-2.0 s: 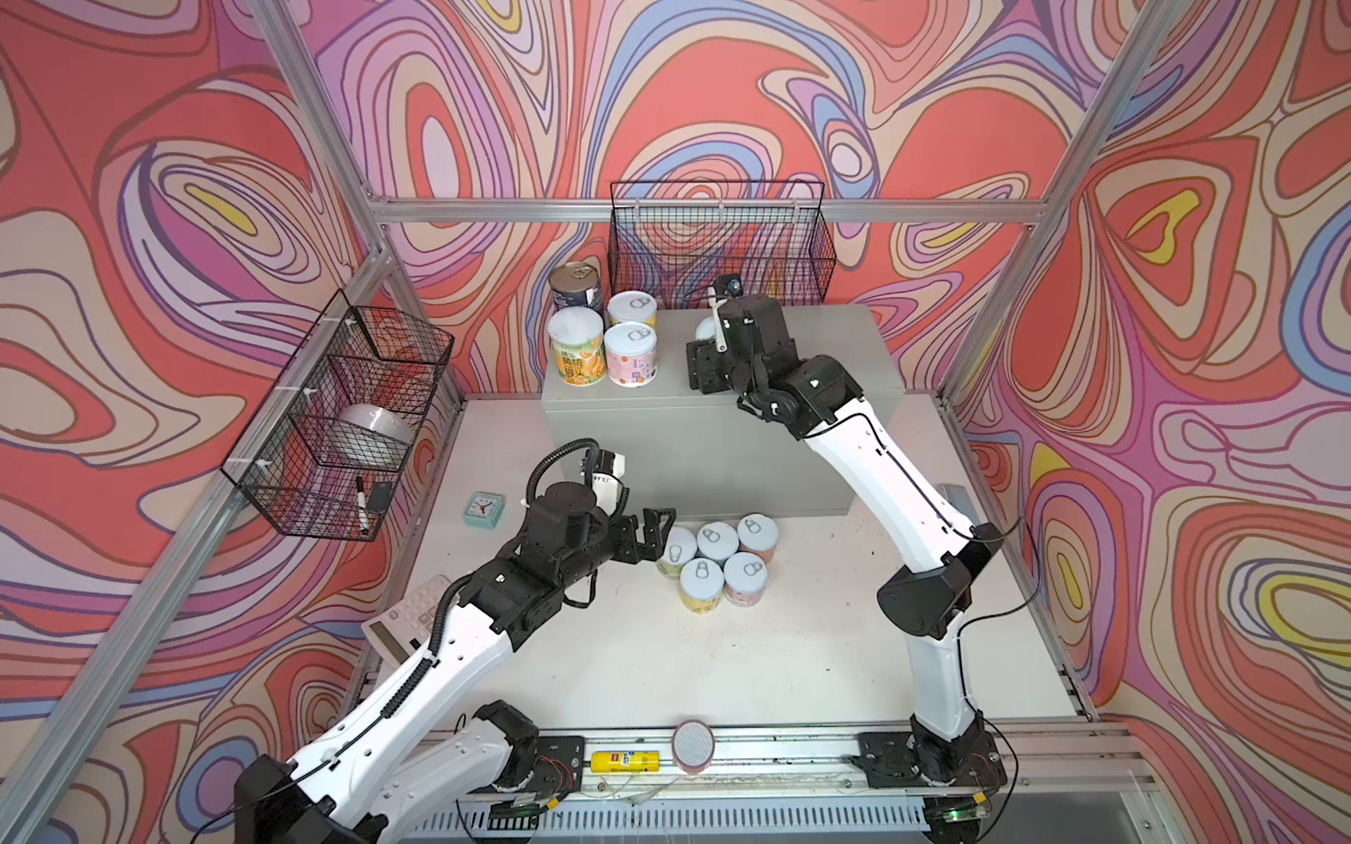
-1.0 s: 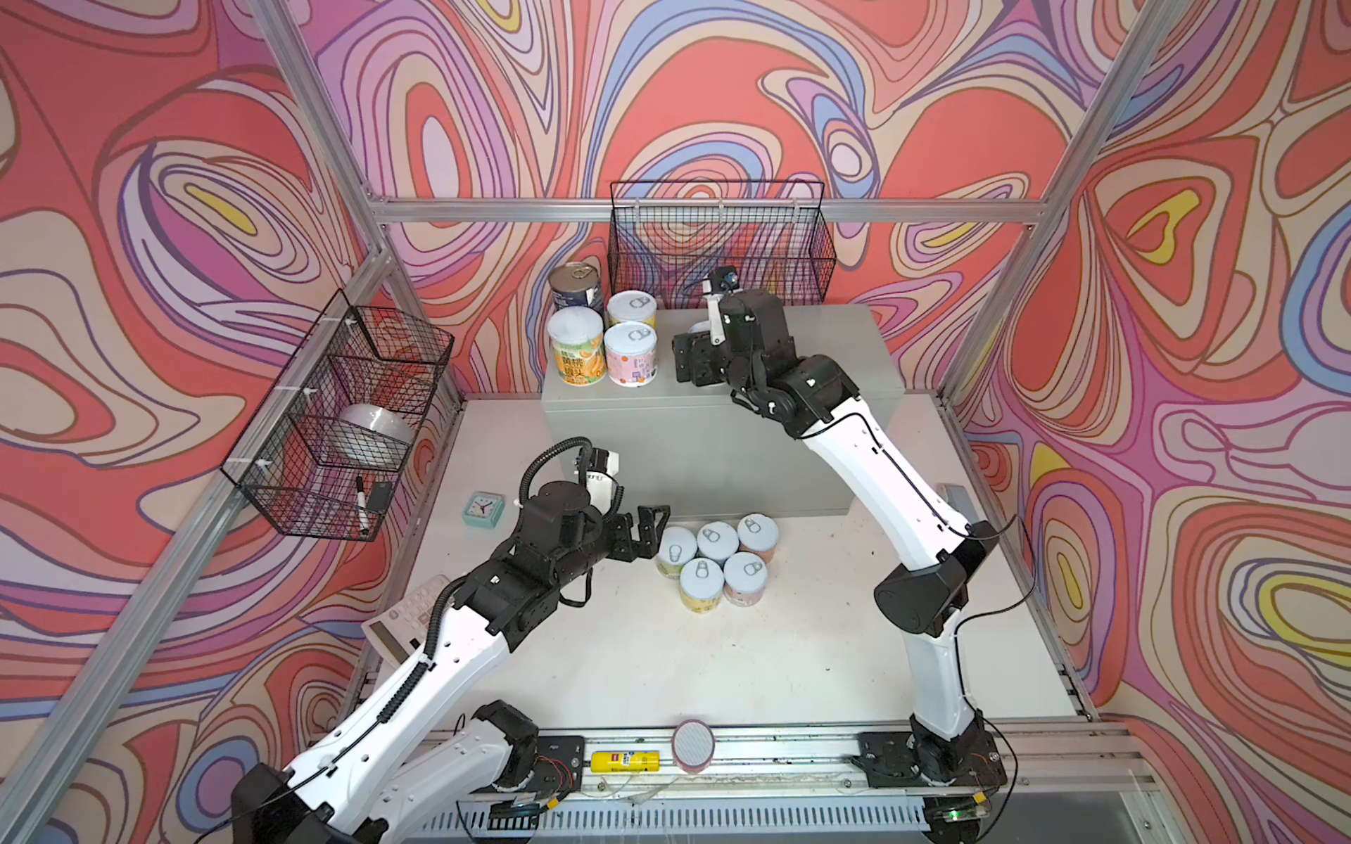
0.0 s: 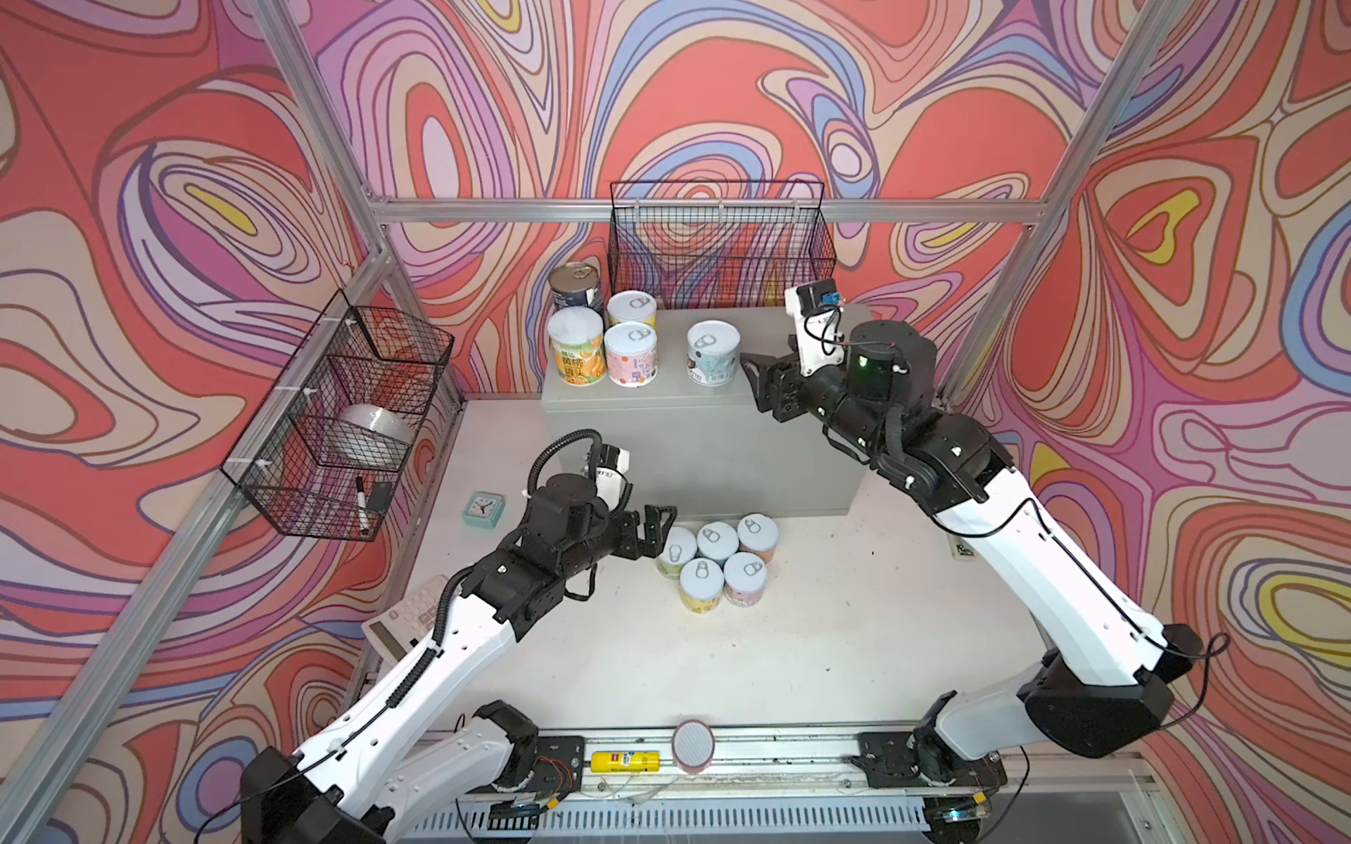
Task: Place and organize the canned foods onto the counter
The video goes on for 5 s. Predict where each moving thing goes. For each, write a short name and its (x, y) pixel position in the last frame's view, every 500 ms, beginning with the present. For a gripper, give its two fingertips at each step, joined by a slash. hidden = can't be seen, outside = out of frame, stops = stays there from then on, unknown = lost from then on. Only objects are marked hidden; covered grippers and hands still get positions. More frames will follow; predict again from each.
pale teal can: (713, 352) (711, 349) (708, 346) (697, 335) (690, 327) stops
robot's left gripper: (627, 503)/(675, 512) (623, 505)/(671, 514) (623, 511)/(671, 519) (623, 513)/(671, 521) (624, 512)/(672, 520) (623, 512)/(671, 520) (619, 512)/(667, 520) (613, 510)/(662, 517) (602, 517)/(655, 524) (610, 562)/(662, 576) (621, 579)/(671, 591)
robot's right gripper: (741, 357)/(786, 341) (727, 380)/(758, 368) (712, 371)/(739, 360) (692, 351)/(718, 342) (685, 339)/(711, 332) (682, 334)/(707, 328) (681, 332)/(707, 327) (712, 338)/(743, 330) (712, 473)/(750, 445) (760, 572)/(795, 559) (754, 604)/(790, 591)

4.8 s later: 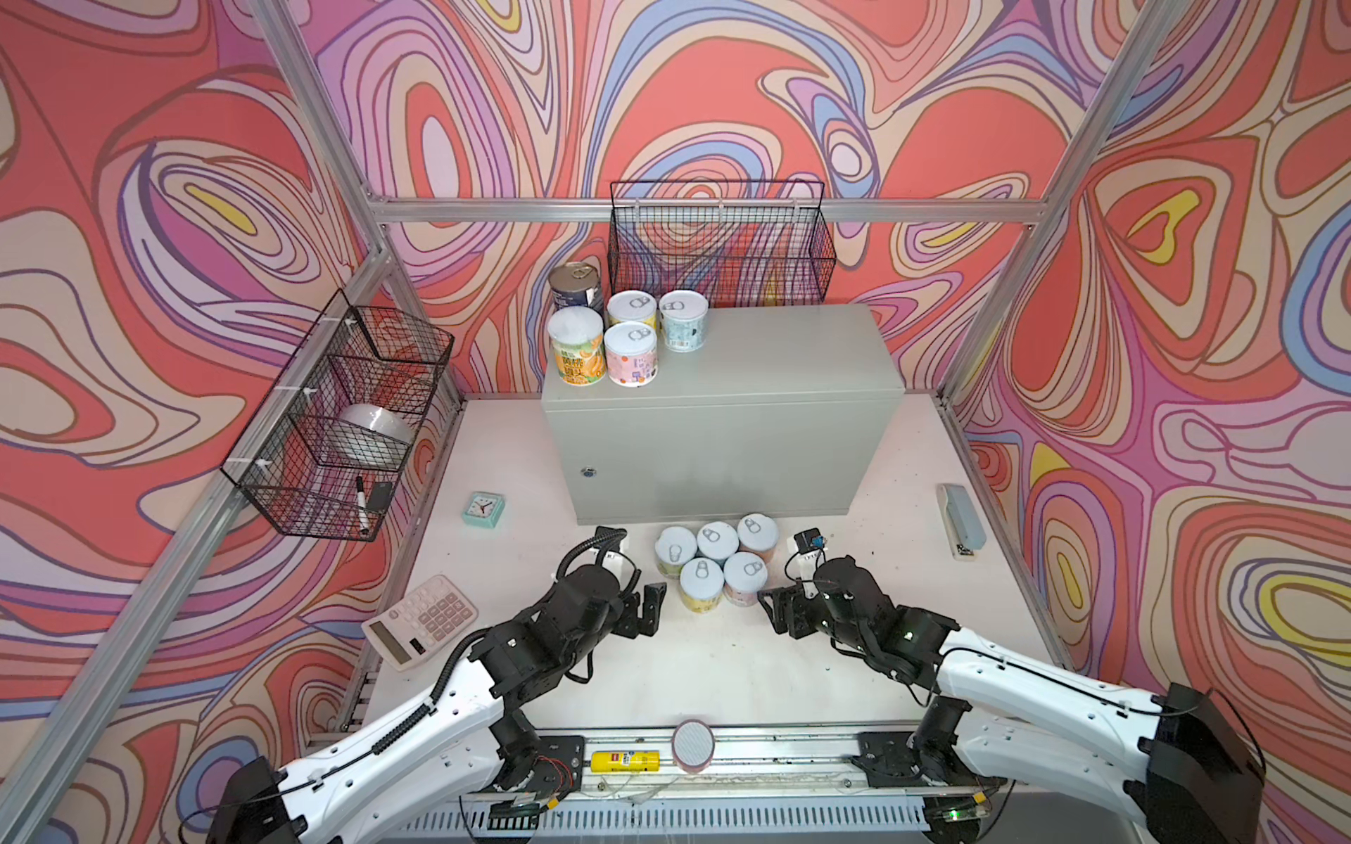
pink can: (745, 578) (745, 578) (744, 577) (741, 574) (741, 574) (752, 580) (747, 576) (766, 572) (765, 482) (751, 413) (731, 379)
robot's left gripper: (614, 575)/(664, 587) (633, 580)/(681, 592) (635, 578)/(682, 589) (636, 579)/(683, 590) (634, 577)/(682, 588) (636, 579)/(684, 592) (637, 578)/(685, 592) (635, 569)/(684, 581) (629, 527)/(682, 535) (624, 538)/(677, 546) (623, 538)/(675, 546)
robot's right gripper: (759, 595)/(795, 583) (743, 601)/(778, 587) (727, 596)/(762, 579) (718, 582)/(751, 565) (723, 584)/(754, 568) (732, 594)/(771, 576) (731, 582)/(765, 569) (743, 573)/(779, 561) (730, 474)/(773, 463) (724, 410)/(770, 394) (710, 377)/(754, 363)

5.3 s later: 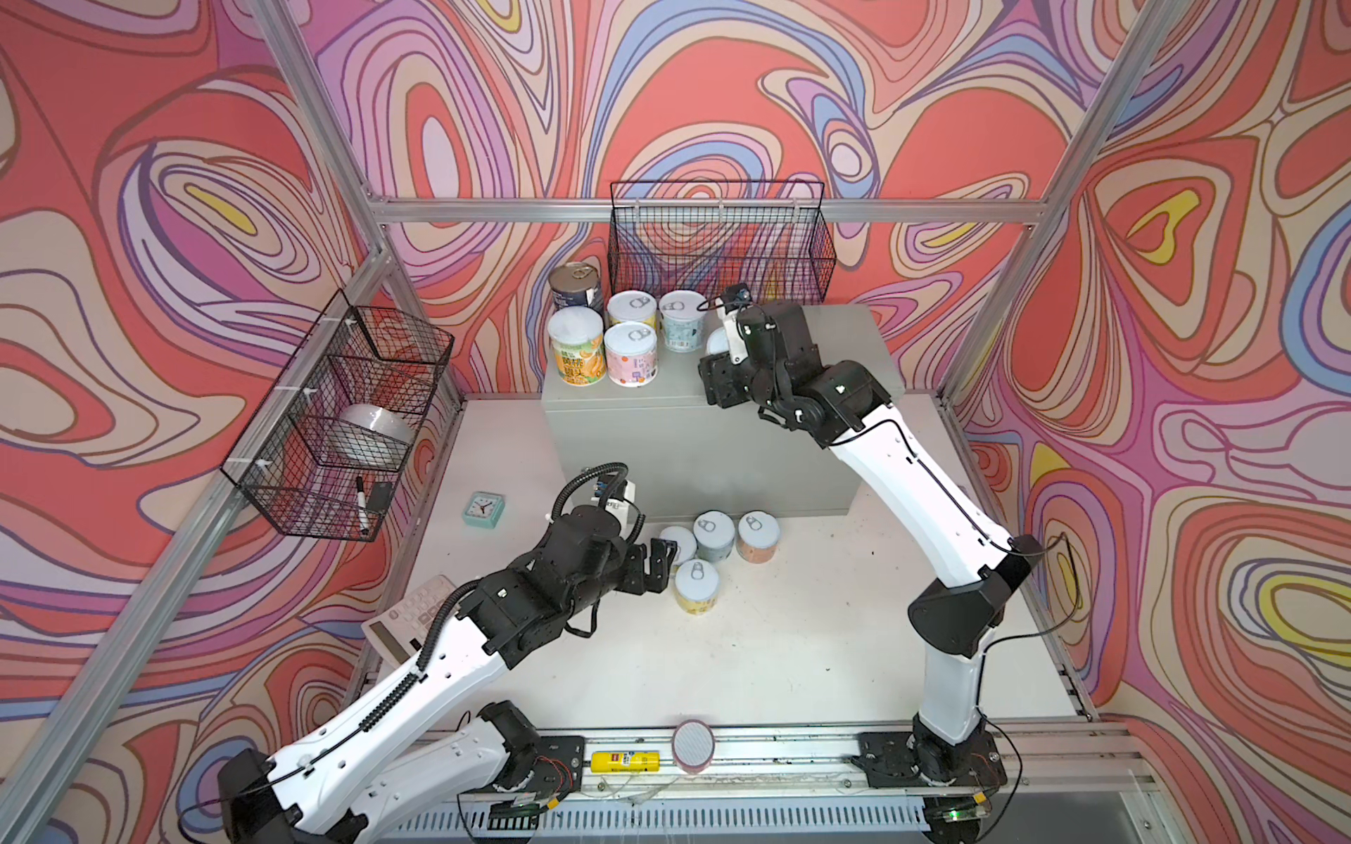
pink can: (728, 361) (718, 357) (718, 357) (718, 357) (718, 357) (717, 357) (713, 357) (696, 359) (684, 359) stops
robot's left gripper: (622, 538)/(675, 546) (621, 542)/(673, 551) (621, 541)/(673, 550) (620, 541)/(672, 550) (625, 537)/(676, 547) (624, 540)/(675, 550) (622, 540)/(673, 550) (621, 543)/(673, 553) (622, 543)/(673, 553) (623, 544)/(674, 555) (606, 581)/(655, 590)
robot's right gripper: (702, 368)/(744, 355) (689, 364)/(730, 351) (685, 361)/(731, 346) (690, 343)/(742, 328) (772, 312)/(834, 305) (765, 341)/(822, 335) (740, 351)/(792, 343) (721, 356)/(770, 348) (711, 360)/(759, 352) (758, 406)/(806, 396) (769, 542)/(818, 531)

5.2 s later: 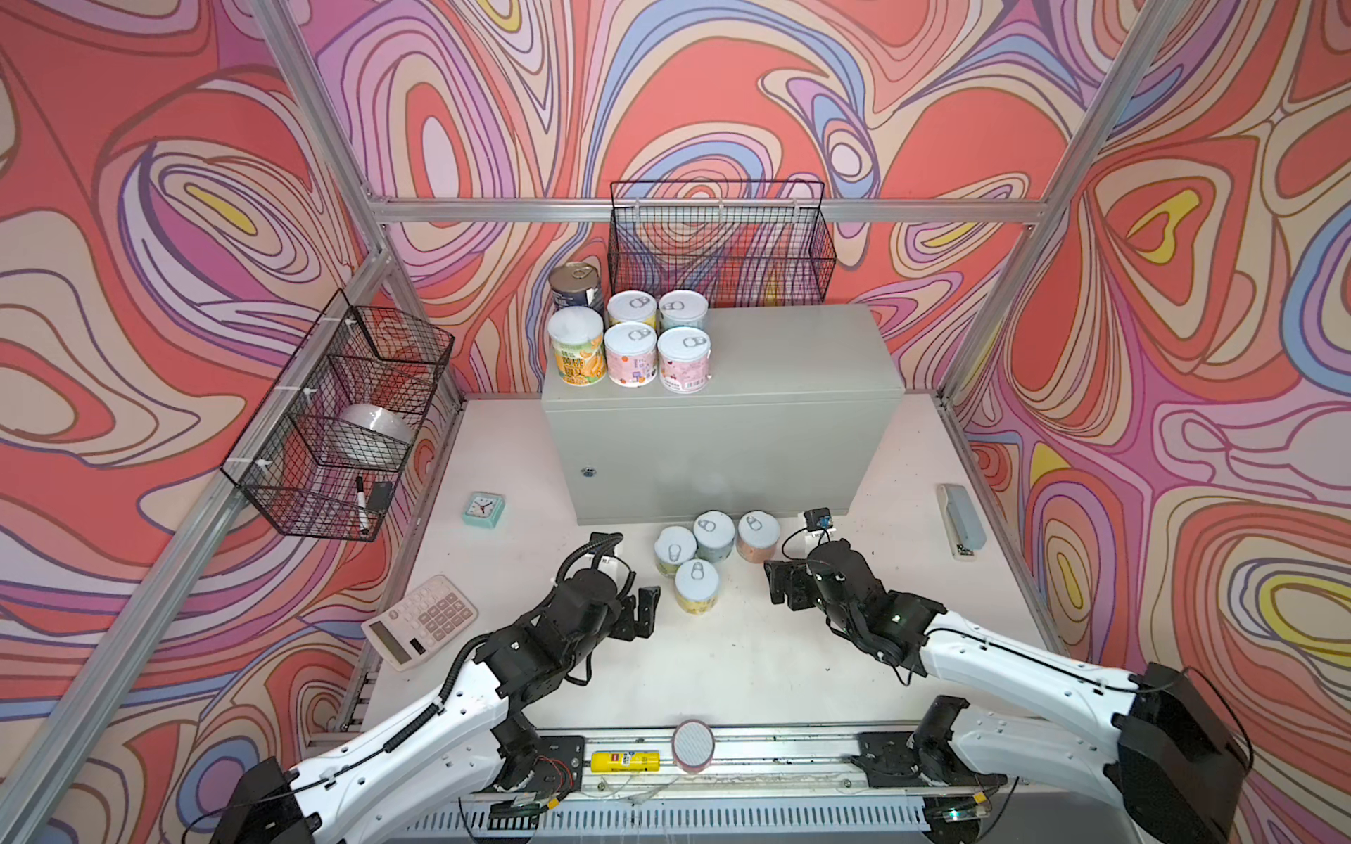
peach orange can: (758, 536) (758, 536) (758, 536) (757, 535) (756, 534) (763, 538) (771, 502) (771, 438) (767, 382) (761, 362) (755, 347)
robot's left gripper: (609, 582)/(658, 590) (617, 576)/(665, 584) (615, 578)/(663, 585) (613, 576)/(661, 582) (613, 577)/(661, 583) (612, 577)/(660, 583) (614, 569)/(663, 577) (614, 564)/(663, 573) (615, 560)/(665, 570) (616, 560)/(665, 571) (622, 549)/(672, 561)
robot's right gripper: (765, 564)/(814, 555) (746, 567)/(792, 559) (736, 546)/(781, 537) (734, 541)/(777, 533) (734, 535)/(767, 528) (740, 543)/(774, 536) (736, 511)/(772, 503) (749, 438)/(789, 429) (732, 381)/(775, 371) (728, 362)/(771, 352) (728, 348)/(771, 339)

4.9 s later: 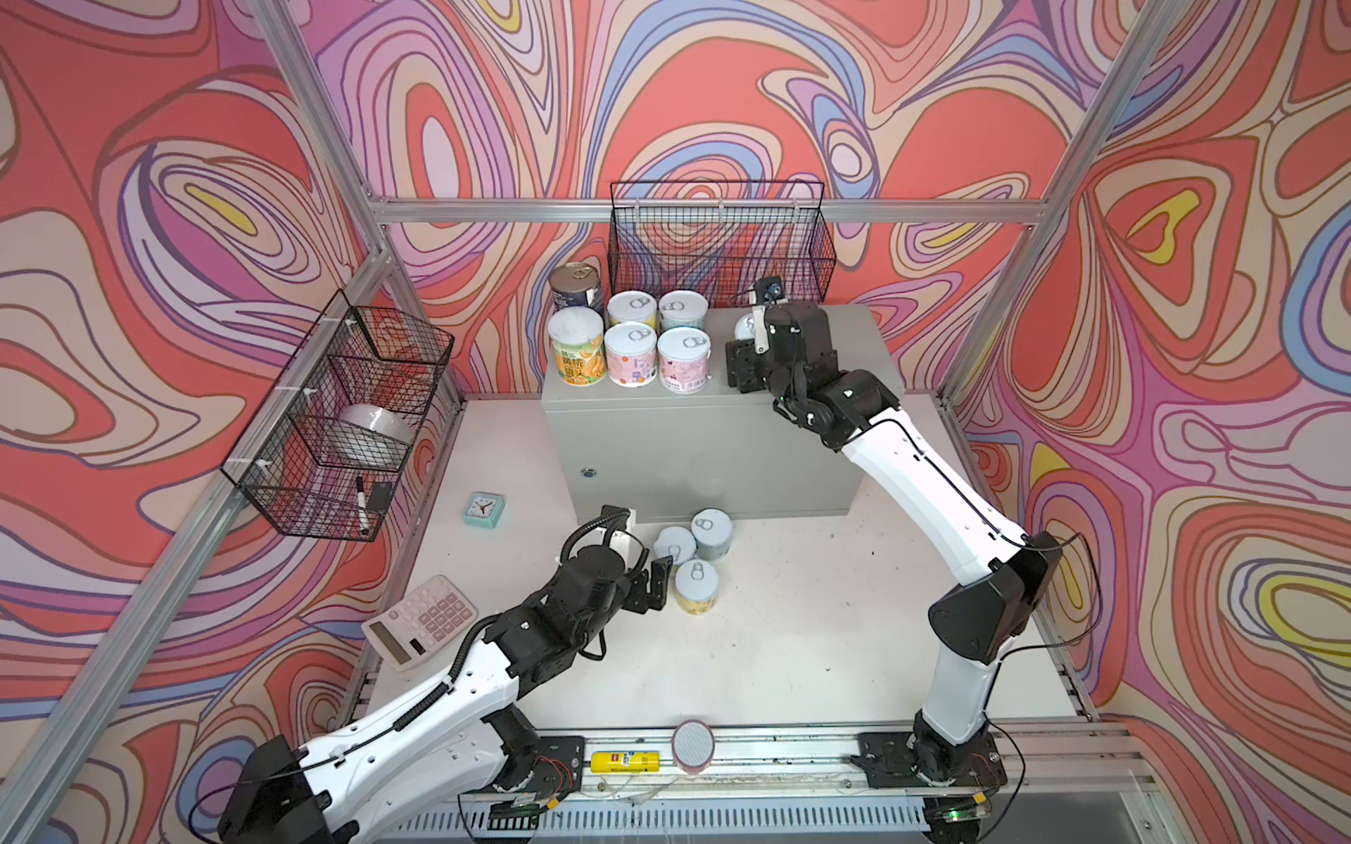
peach orange can: (756, 346) (754, 348) (754, 348) (754, 348) (754, 348) (751, 345) (741, 334) (733, 325) stops
robot's right gripper: (729, 348)/(772, 340) (722, 350)/(774, 338) (722, 338)/(774, 328) (773, 321)/(804, 315) (767, 360)/(786, 355) (756, 365)/(770, 362) (740, 351)/(753, 348) (746, 341)/(759, 340) (754, 346)/(769, 345) (785, 419)/(811, 409) (746, 556)/(773, 538)

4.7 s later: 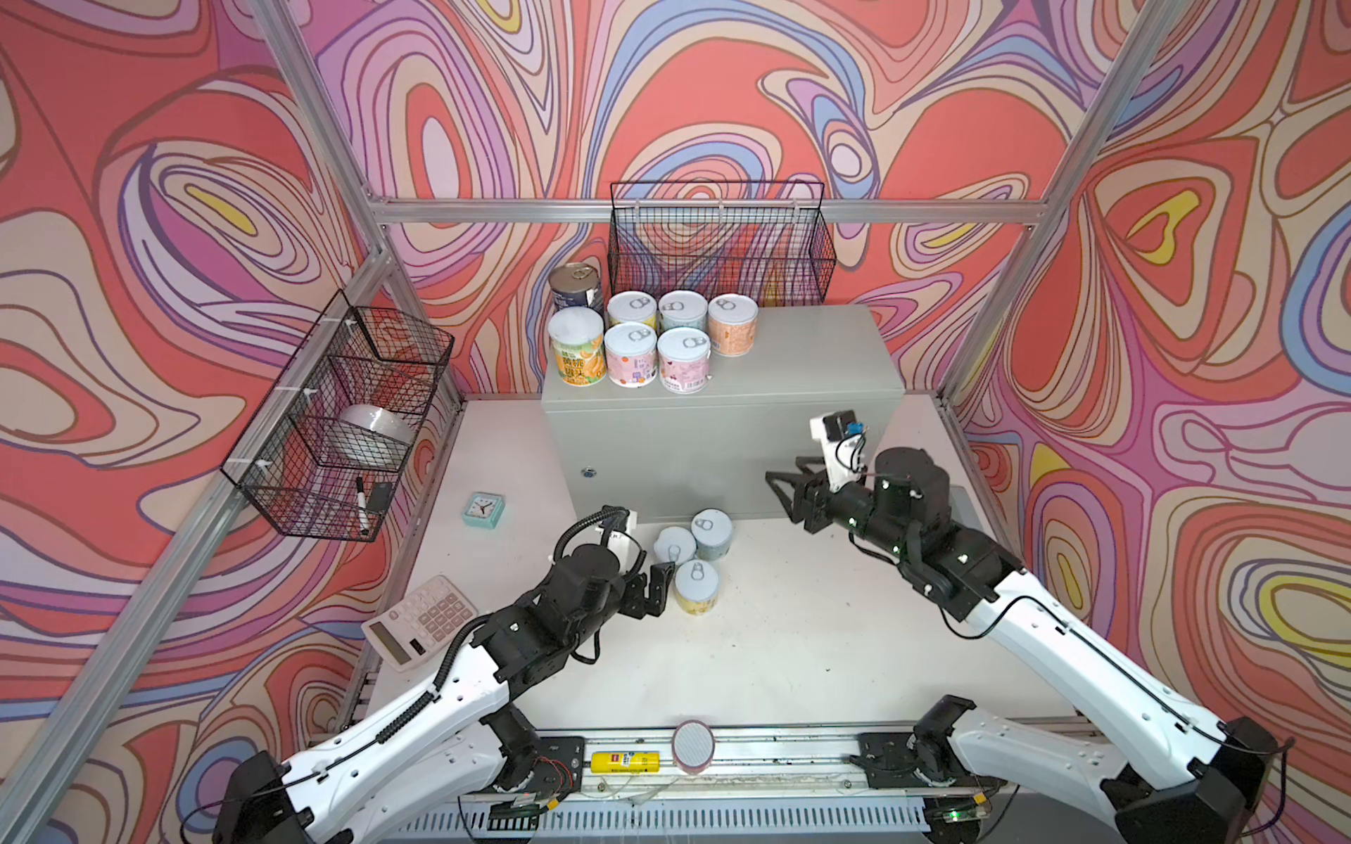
small yellow can: (697, 587) (697, 587) (697, 587) (697, 587) (698, 585) (697, 582) (695, 580) (718, 578) (739, 501) (750, 415) (763, 370)
robot's left gripper: (624, 552)/(673, 566) (625, 578)/(673, 597) (624, 609)/(671, 628) (621, 614)/(669, 629) (612, 605)/(661, 616) (607, 601)/(657, 608) (611, 599)/(660, 607) (615, 582)/(665, 590) (624, 547)/(674, 558) (630, 555)/(679, 569) (627, 554)/(676, 569)
robot's right gripper: (766, 475)/(793, 462) (736, 592)/(765, 570) (734, 645)/(767, 617) (714, 651)/(750, 618) (681, 603)/(719, 579) (673, 597)/(708, 575) (673, 591)/(704, 572) (697, 595)/(729, 574) (713, 524)/(751, 500) (725, 421)/(772, 399) (736, 373)/(782, 358)

